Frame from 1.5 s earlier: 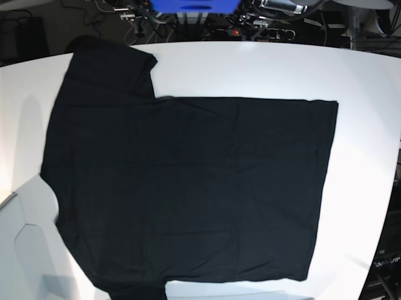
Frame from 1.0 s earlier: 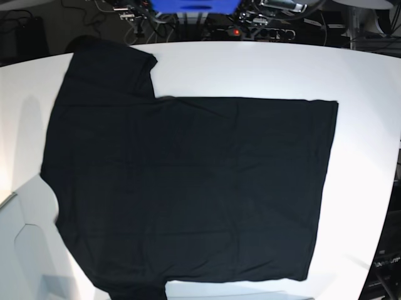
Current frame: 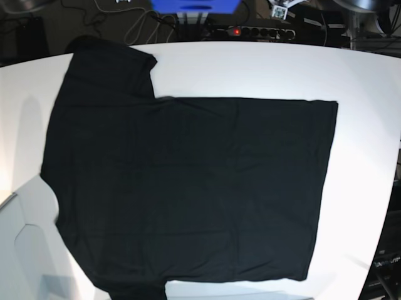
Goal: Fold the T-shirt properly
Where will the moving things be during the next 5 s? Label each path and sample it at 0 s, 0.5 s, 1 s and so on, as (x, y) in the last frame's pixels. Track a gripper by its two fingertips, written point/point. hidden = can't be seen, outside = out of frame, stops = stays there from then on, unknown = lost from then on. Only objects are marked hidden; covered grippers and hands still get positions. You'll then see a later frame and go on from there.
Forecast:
robot's left gripper: (272, 5)/(272, 5) (300, 34)/(299, 34) (327, 73)/(304, 69) (349, 98)/(327, 102) (341, 106)/(322, 112) (338, 103)/(327, 107) (333, 103)/(332, 103) (333, 103)/(332, 104) (333, 103)/(332, 103) (333, 102)/(332, 102) (335, 96)/(334, 97)
robot's right gripper: outside (115, 11)/(114, 11) (97, 47)/(86, 47) (94, 74)/(78, 74) (85, 79)/(69, 79) (76, 84)/(61, 84) (57, 91)/(42, 91) (68, 78)/(54, 78) (73, 78)/(59, 79) (74, 81)/(62, 81) (64, 81)/(63, 81)

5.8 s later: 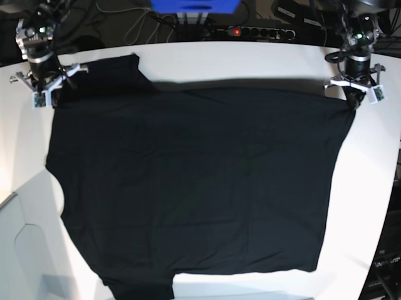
black T-shirt: (187, 177) (190, 199) (190, 207) (190, 211) (190, 211) (190, 211) (191, 211) (191, 211) (191, 211) (191, 210) (188, 193)
robot's left gripper: (352, 106)/(351, 106) (360, 147)/(359, 147) (359, 175)/(358, 175) (355, 178)/(354, 179) (351, 183)/(343, 189) (353, 160)/(333, 174) (340, 156)/(320, 170) (327, 161)/(326, 161) (328, 159)/(327, 160) (328, 158)/(327, 159) (344, 146)/(342, 146)
robot's right gripper: (58, 104)/(57, 104) (63, 156)/(62, 156) (68, 197)/(67, 197) (75, 212)/(74, 213) (84, 206)/(77, 207) (84, 202)/(69, 205) (81, 192)/(65, 196) (61, 166)/(45, 168) (63, 154)/(49, 155) (57, 159)/(56, 159) (42, 146)/(40, 146)

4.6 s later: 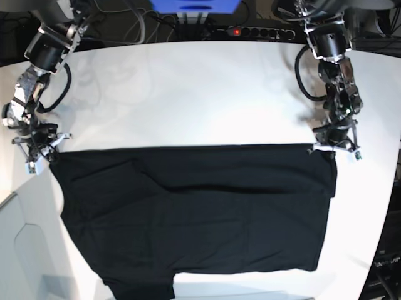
black T-shirt: (190, 210) (187, 188) (188, 191) (188, 193) (188, 172) (186, 172) (184, 159) (184, 142) (186, 136) stops
robot's left gripper: (328, 156)/(327, 157) (344, 139)/(343, 139) (351, 147)/(350, 147) (353, 151)/(352, 152) (353, 114)/(352, 114) (354, 119)/(353, 119) (344, 95)/(343, 96) (340, 76)/(339, 77) (340, 73)/(339, 74) (349, 71)/(337, 77) (359, 85)/(340, 94)
robot's right gripper: (56, 157)/(55, 157) (40, 138)/(38, 138) (34, 163)/(32, 164) (31, 163)/(29, 163) (31, 132)/(29, 133) (18, 160)/(16, 161) (19, 121)/(17, 121) (28, 87)/(26, 88) (39, 71)/(38, 72) (41, 74)/(25, 79) (26, 98)/(10, 102)

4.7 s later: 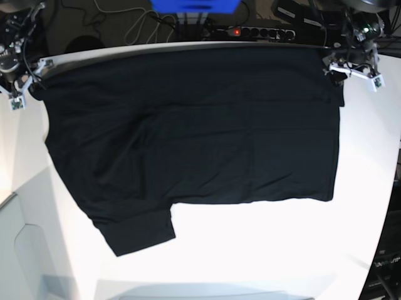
black T-shirt: (185, 134) (185, 134) (185, 134) (185, 134) (185, 134) (185, 134) (185, 134) (185, 134) (185, 134) (187, 130) (189, 121)
robot's left gripper: (355, 75)/(336, 83) (362, 93)/(342, 102) (381, 137)/(363, 151) (365, 167)/(349, 180) (353, 172)/(337, 183) (348, 184)/(330, 193) (334, 188)/(314, 194) (324, 192)/(323, 193) (322, 198)/(321, 198) (319, 193)/(318, 193) (331, 176)/(330, 176)
robot's right gripper: (33, 89)/(16, 93) (32, 91)/(16, 95) (49, 147)/(32, 152) (87, 212)/(71, 215) (82, 209)/(68, 208) (90, 205)/(76, 204) (86, 201)/(81, 200) (84, 201)/(82, 201) (79, 199)/(78, 199) (66, 196)/(65, 196) (61, 187)/(60, 187)

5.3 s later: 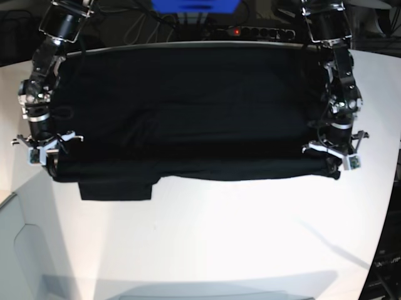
black T-shirt: (189, 116) (186, 109) stops
robot's left gripper: (331, 170)/(330, 170) (334, 140)/(333, 140) (338, 131)/(324, 136) (344, 140)/(329, 146) (342, 141)/(327, 147) (346, 137)/(332, 143) (348, 138)/(335, 145) (341, 136)/(327, 142) (335, 142)/(334, 143) stops
robot's right gripper: (56, 175)/(54, 175) (60, 154)/(59, 154) (64, 159)/(51, 160) (66, 162)/(53, 164) (66, 163)/(53, 164) (70, 165)/(56, 166) (69, 169)/(56, 171) (69, 172)/(56, 173) (68, 181)/(55, 182) (90, 179)/(73, 182) (93, 168)/(76, 171)

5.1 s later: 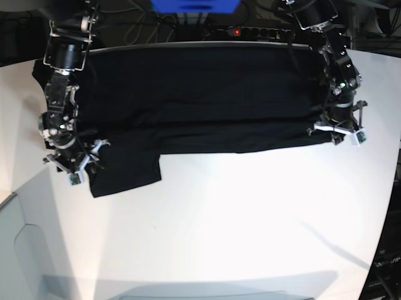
black T-shirt: (185, 106) (185, 106) (186, 106) (186, 106) (186, 106) (186, 107) (186, 107) (186, 107) (185, 108) (186, 111) (186, 119)
robot's left gripper: (336, 142)/(335, 143) (337, 142)/(336, 143) (342, 151)/(341, 151) (341, 150)/(341, 151) (342, 150)/(341, 151) (342, 150)/(341, 151) (345, 155)/(344, 156) (344, 155)/(343, 155) (344, 155)/(343, 155) (344, 156)/(343, 156) (349, 163)/(348, 164)
robot's right gripper: (97, 169)/(82, 173) (94, 178)/(93, 179) (87, 184)/(81, 187) (95, 172)/(79, 177) (100, 169)/(88, 174) (90, 178)/(89, 178) (84, 184)/(80, 186) (96, 168)/(77, 175) (89, 169)/(81, 171) (72, 189)/(71, 190) (64, 202)/(63, 202)

